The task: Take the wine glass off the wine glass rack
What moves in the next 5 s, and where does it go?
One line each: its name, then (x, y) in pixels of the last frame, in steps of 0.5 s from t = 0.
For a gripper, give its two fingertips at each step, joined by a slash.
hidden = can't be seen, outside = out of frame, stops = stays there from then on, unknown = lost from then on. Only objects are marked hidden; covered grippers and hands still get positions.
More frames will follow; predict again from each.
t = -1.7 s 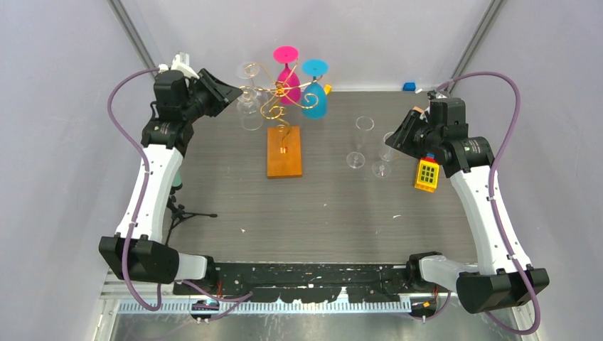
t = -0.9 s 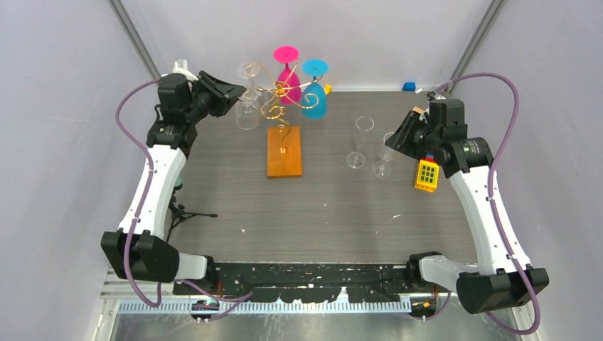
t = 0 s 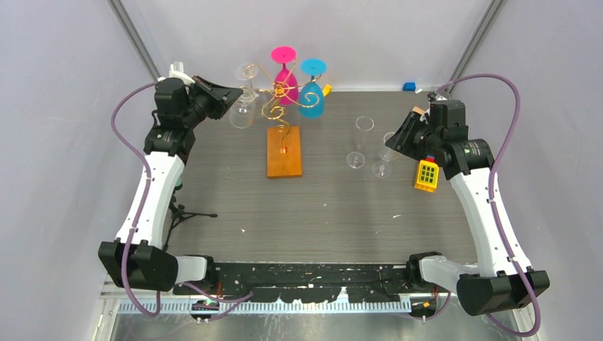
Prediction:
clear wine glass: (243, 100) (242, 100) (240, 99) (235, 100) (235, 99) (236, 96) (237, 93) (243, 95) (240, 98) (242, 108) (240, 116)
clear wine glass: (253, 93) (252, 93) (252, 93) (252, 93) (253, 93) (252, 93) (251, 92) (250, 93) (246, 95) (237, 98) (236, 98)
gold wire rack with wooden base: (282, 122) (281, 122) (279, 122) (277, 122) (277, 122) (276, 122) (274, 122) (275, 123) (272, 124) (267, 126) (267, 126)
pink wine glass: (285, 77) (284, 77) (284, 77) (285, 78) (285, 78) (284, 78) (282, 77) (283, 78) (277, 78) (269, 80) (269, 80)
blue wine glass: (312, 89) (311, 89) (311, 91) (311, 92) (309, 92) (307, 92) (306, 92) (310, 92) (305, 91) (298, 91) (297, 91)
robot's left gripper: (240, 92)/(240, 91) (237, 93)/(237, 93) (235, 90)/(236, 89) (230, 90)/(230, 89) (227, 88)/(228, 87) (230, 82)/(230, 81) (232, 80)/(233, 80) (241, 83)/(241, 82) (241, 87)/(242, 86) (243, 94)/(243, 93) (241, 100)/(242, 99)

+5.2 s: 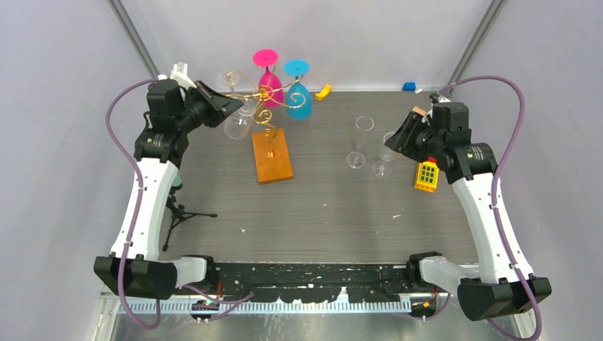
clear wine glass: (239, 119) (233, 124) (233, 134) (252, 141) (267, 132) (267, 126) (266, 126) (263, 126) (262, 128) (268, 137) (307, 159)
robot's left gripper: (240, 103)/(241, 102) (235, 109)/(236, 108) (232, 119)/(232, 119) (246, 129)/(246, 128) (247, 113)/(246, 112) (243, 110)/(243, 109) (241, 110)/(241, 109) (236, 111)/(235, 110) (234, 110)/(233, 110) (236, 128)/(227, 123) (238, 146)/(249, 152)
robot's right gripper: (388, 143)/(400, 148) (384, 142)/(397, 148) (365, 142)/(379, 150) (315, 156)/(322, 159) (306, 150)/(304, 151) (294, 141)/(286, 141) (292, 135)/(283, 134) (287, 135)/(279, 134) (280, 133)/(278, 133) (283, 140)/(283, 139) (310, 159)/(311, 159)

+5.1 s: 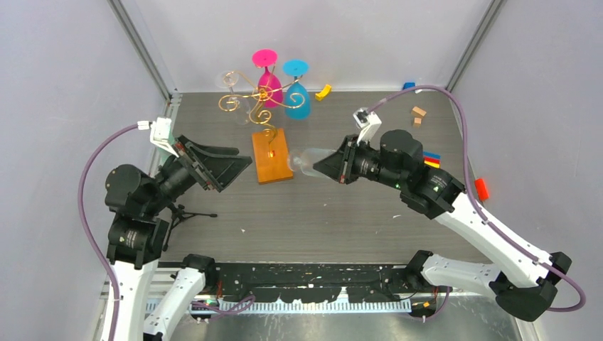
clear wine glass: (312, 162) (368, 177) (399, 184) (407, 181) (409, 171) stops
robot's left gripper: (238, 148)/(251, 155) (238, 154)/(254, 162) (238, 157)/(254, 164) (237, 157)/(255, 166) (233, 142)/(252, 148) (229, 108)/(253, 106) (210, 83)/(235, 72) (206, 90)/(222, 75) (220, 81)/(225, 71) (223, 76)/(224, 75) (218, 79)/(219, 78)
robot's right gripper: (317, 165)/(317, 164) (363, 184)/(364, 184) (394, 186)/(394, 186) (401, 180)/(401, 181) (402, 165)/(408, 167) (406, 155)/(416, 159) (409, 144)/(420, 150) (399, 147)/(409, 153) stops

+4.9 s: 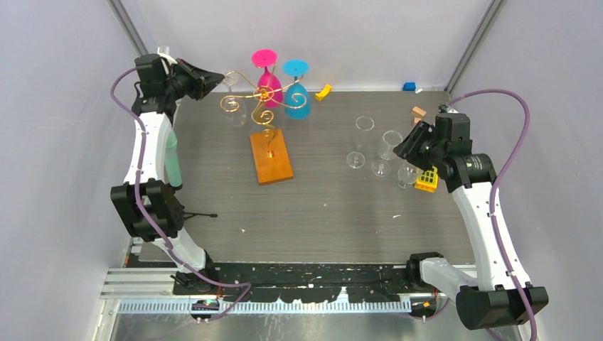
clear wine glass: (235, 102) (230, 104) (223, 105) (222, 93) (227, 86) (229, 88) (225, 97) (212, 102) (203, 84) (229, 70) (307, 108)
robot's left gripper: (221, 77)/(221, 76) (216, 81)/(216, 79) (213, 80)/(213, 79) (212, 68)/(212, 68) (215, 61)/(215, 61) (221, 65)/(221, 64) (220, 73)/(220, 72) (208, 77)/(209, 77) (197, 64)/(197, 63) (210, 55)/(210, 55) (290, 88)/(290, 87)
robot's right gripper: (397, 150)/(407, 156) (396, 150)/(406, 156) (396, 150)/(406, 156) (396, 151)/(406, 157) (395, 151)/(405, 156) (395, 150)/(405, 156) (395, 150)/(405, 156) (395, 150)/(405, 156) (386, 145)/(402, 154) (371, 130)/(382, 135) (359, 132)/(365, 124)

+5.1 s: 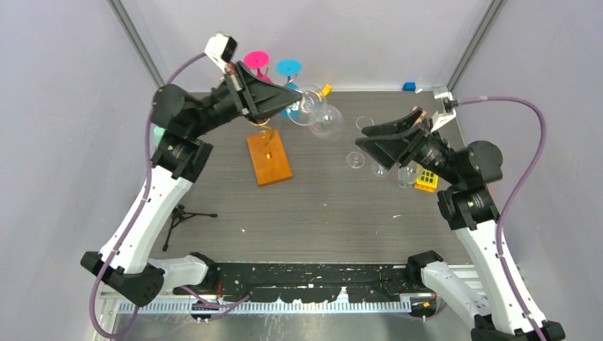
clear wine glass: (318, 113) (340, 135) (341, 144) (335, 152) (337, 149) (352, 128) (356, 122) (358, 119) (354, 123) (349, 125) (327, 135)
robot's left gripper: (300, 93)/(300, 93) (328, 112)/(328, 112) (331, 121)/(331, 120) (326, 122)/(326, 122) (318, 128)/(318, 116) (314, 141)/(317, 129) (323, 143)/(324, 133) (325, 138)/(327, 129) (334, 133)/(334, 131) (332, 132)/(332, 131) (313, 142)/(314, 142)
robot's right gripper: (360, 138)/(365, 127) (354, 153)/(358, 135) (335, 154)/(339, 137) (329, 147)/(330, 144) (331, 133)/(333, 131) (370, 104)/(371, 105) (372, 106)/(372, 107) (374, 103)/(374, 104) (368, 108)/(367, 109) (367, 107)/(364, 115) (367, 127)/(370, 139)

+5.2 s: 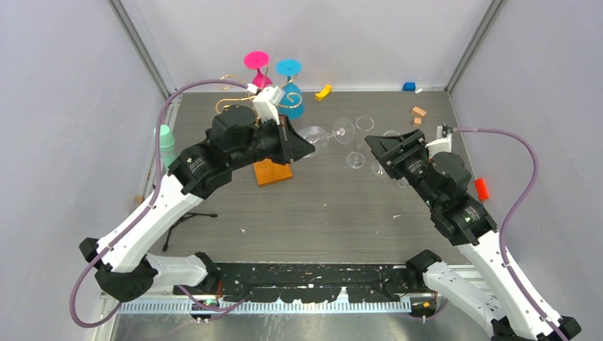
clear wine glass: (320, 138) (329, 154) (329, 162) (329, 161) (330, 157) (331, 153) stops
robot's left gripper: (312, 147)/(313, 147) (331, 162)/(332, 163) (338, 169)/(339, 170) (332, 162)/(334, 163) (332, 156)/(338, 158) (336, 146)/(347, 148) (336, 138)/(354, 141) (316, 117)/(344, 126) (234, 123)/(268, 136) (192, 142)/(229, 151) (195, 142)/(232, 151)
robot's right gripper: (368, 137)/(373, 148) (378, 151)/(389, 159) (395, 167)/(408, 173) (402, 175)/(418, 182) (402, 181)/(419, 186) (401, 182)/(417, 187) (397, 181)/(415, 187) (380, 171)/(397, 177) (325, 109)/(337, 118) (296, 65)/(307, 76) (294, 58)/(302, 66)

